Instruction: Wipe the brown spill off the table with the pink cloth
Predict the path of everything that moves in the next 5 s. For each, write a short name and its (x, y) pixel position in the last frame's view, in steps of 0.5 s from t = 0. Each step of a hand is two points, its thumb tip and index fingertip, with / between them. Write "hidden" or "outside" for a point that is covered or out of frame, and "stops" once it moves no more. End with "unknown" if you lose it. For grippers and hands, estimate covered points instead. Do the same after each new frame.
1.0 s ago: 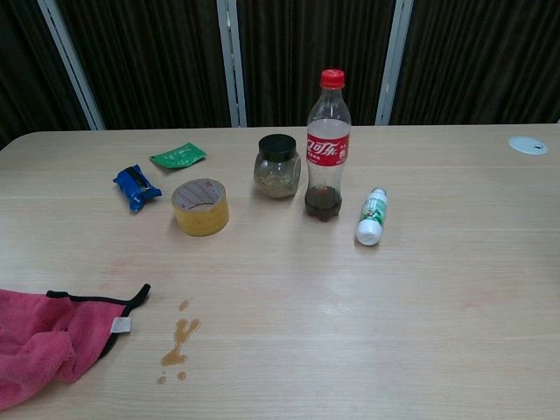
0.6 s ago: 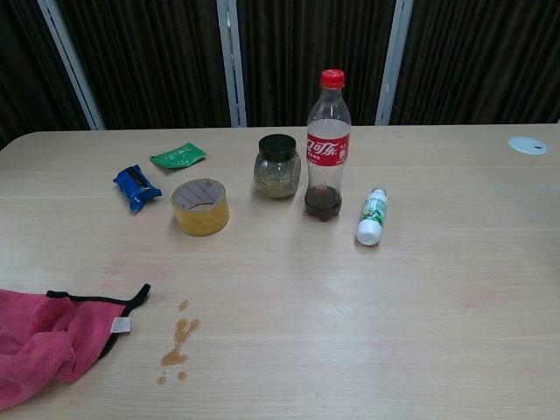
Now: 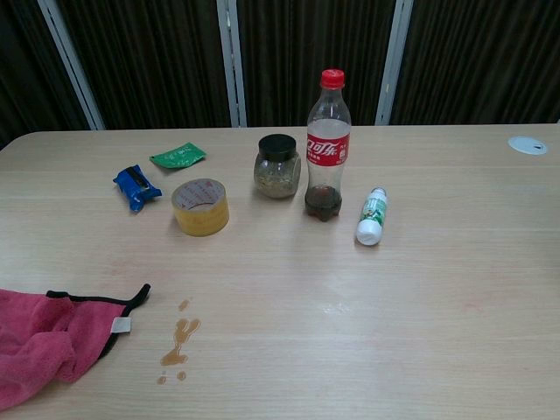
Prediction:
pink cloth: (46, 341) (46, 341) (46, 341) (47, 336) (64, 296) (120, 238) (176, 283) (201, 315) (207, 342) (201, 356) (146, 310)
five-fingered robot hand: outside outside (0, 337)/(20, 283) (1, 343)/(10, 314) (21, 281)/(34, 249) (89, 218)/(101, 191) (150, 269)/(160, 242) (180, 330)/(190, 301) (181, 376)/(192, 345) (164, 389)/(176, 361) (106, 331)/(114, 306)

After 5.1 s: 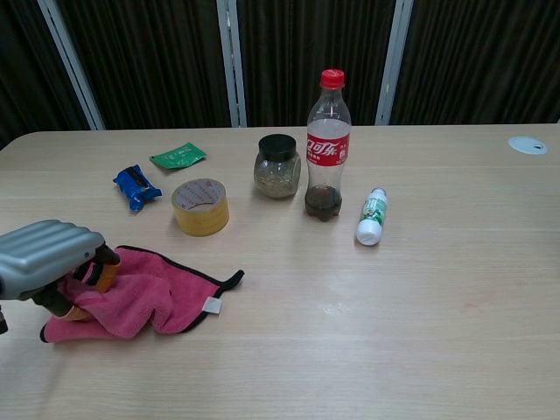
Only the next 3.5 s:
pink cloth: (133, 297) (164, 314) (203, 332) (175, 301) (103, 246) (84, 258) (76, 277) (74, 280)
five-fingered robot hand: (92, 316)/(100, 291) (134, 335)/(145, 308) (180, 353)/(189, 324) (142, 304)/(151, 280) (60, 226)/(73, 201) (44, 225)/(75, 173) (9, 186)/(36, 121) outside

